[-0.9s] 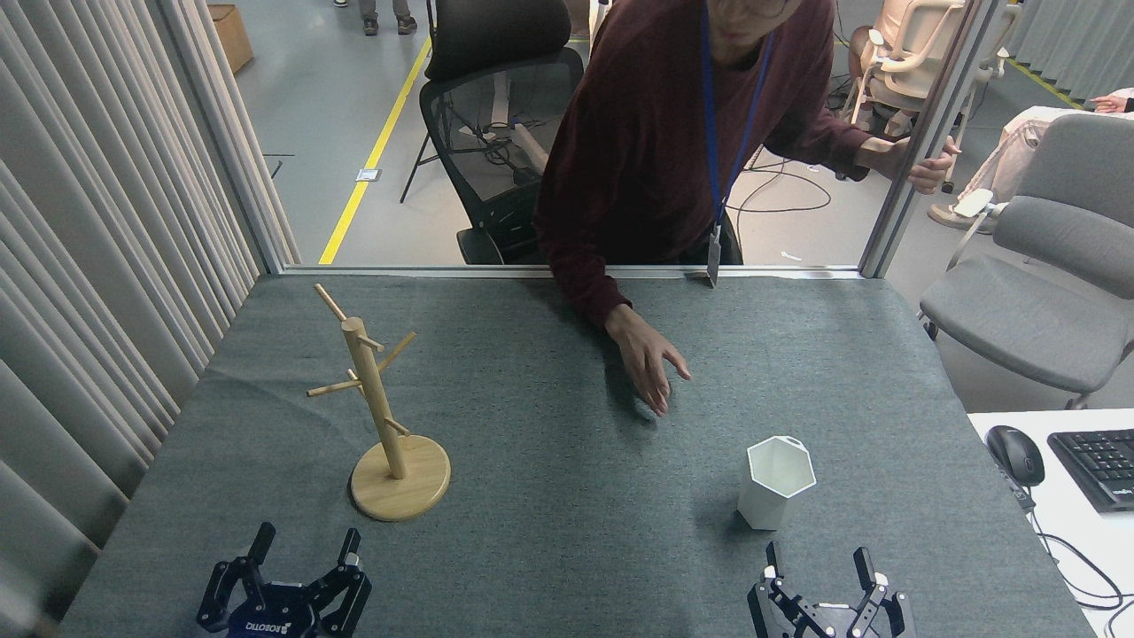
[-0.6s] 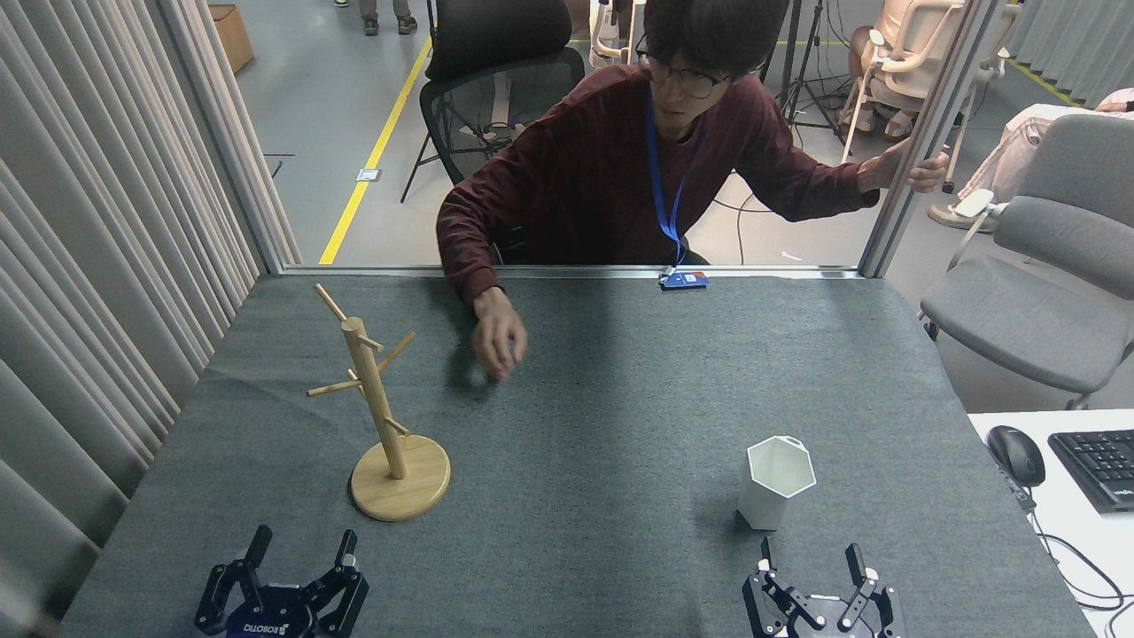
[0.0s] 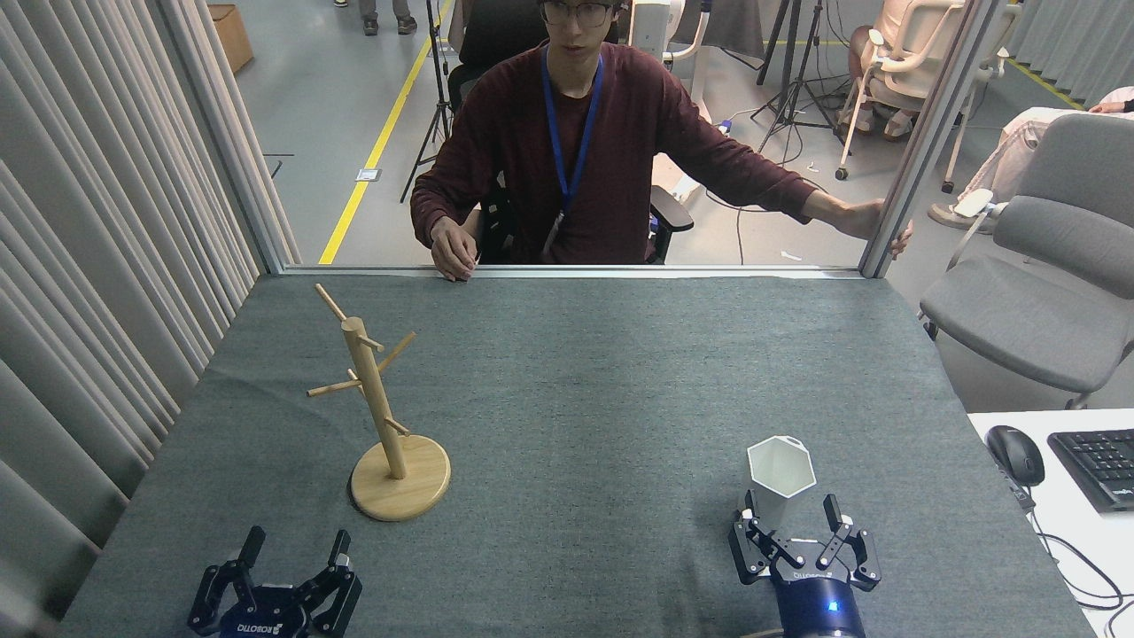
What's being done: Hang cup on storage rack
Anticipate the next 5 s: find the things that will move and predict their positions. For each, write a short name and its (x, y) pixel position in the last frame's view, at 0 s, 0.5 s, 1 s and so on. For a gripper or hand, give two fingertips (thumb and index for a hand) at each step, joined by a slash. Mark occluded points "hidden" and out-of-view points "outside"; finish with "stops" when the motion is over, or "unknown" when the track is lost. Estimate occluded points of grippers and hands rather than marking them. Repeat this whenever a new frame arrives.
white hexagonal cup: (776, 482) (776, 482) (776, 482) (776, 477) (682, 440) (540, 460) (516, 493) (503, 516) (500, 509) (491, 509) (343, 473)
hand on the left: (473, 264)/(468, 276) (496, 262)/(487, 269) (468, 264)/(461, 271) outside outside outside outside outside outside outside outside
hand on the right: (891, 206)/(913, 225) (886, 230)/(905, 244) (882, 232)/(902, 250) outside outside outside outside outside outside outside outside
robot's left gripper: (263, 526)/(341, 528) (261, 522)/(339, 524) (252, 521)/(330, 522) (251, 517)/(329, 520) (373, 506)/(444, 534) (462, 505)/(530, 548) (486, 492)/(554, 536) (511, 491)/(542, 510) (511, 489)/(536, 505) (501, 494)/(527, 509) (293, 461)/(325, 466)
robot's right gripper: (823, 494)/(751, 492) (819, 482)/(749, 481) (811, 484)/(742, 483) (793, 467)/(748, 466) (711, 428)/(660, 437) (558, 448)/(504, 475) (525, 474)/(471, 505) (521, 506)/(466, 538) (545, 503)/(463, 549) (671, 384)/(583, 391) (767, 481)/(690, 494)

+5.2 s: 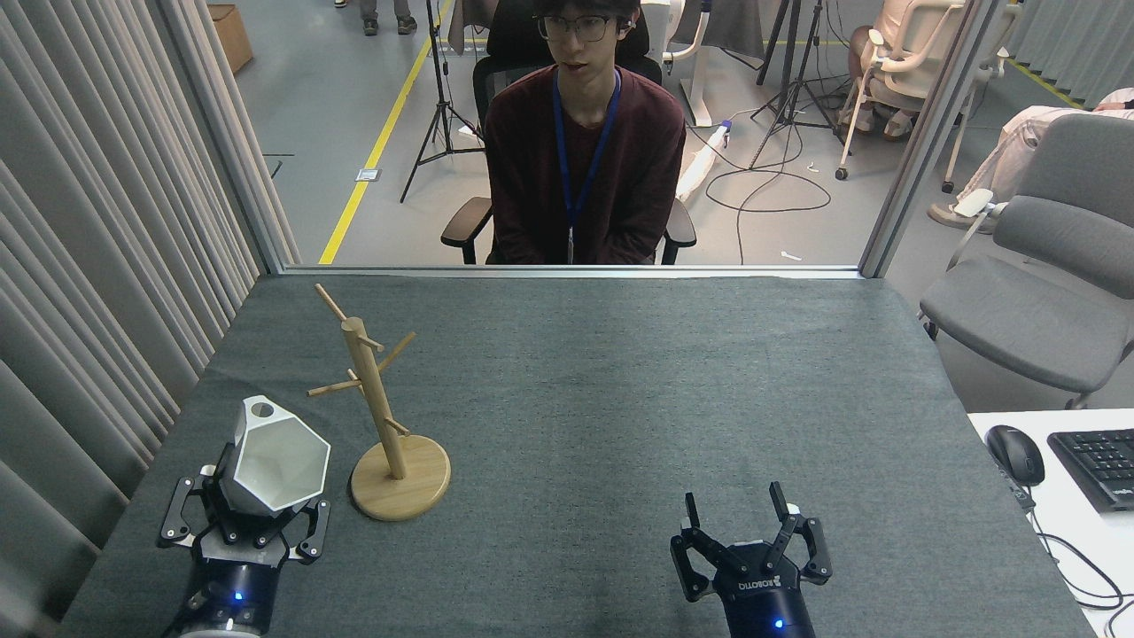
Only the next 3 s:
white hexagonal cup: (276, 457) (306, 429) (329, 434) (353, 432) stops
robot's left gripper: (257, 437)/(288, 443) (282, 410)/(309, 419) (303, 417)/(329, 426) (309, 421)/(378, 447) (235, 508)/(312, 523) (258, 502)/(336, 504) (312, 493)/(392, 501)
robot's right gripper: (767, 483)/(690, 496) (768, 482)/(691, 494) (769, 483)/(692, 495) (770, 483)/(693, 495) (772, 482)/(695, 494) (849, 513)/(769, 516) (893, 540)/(809, 539)

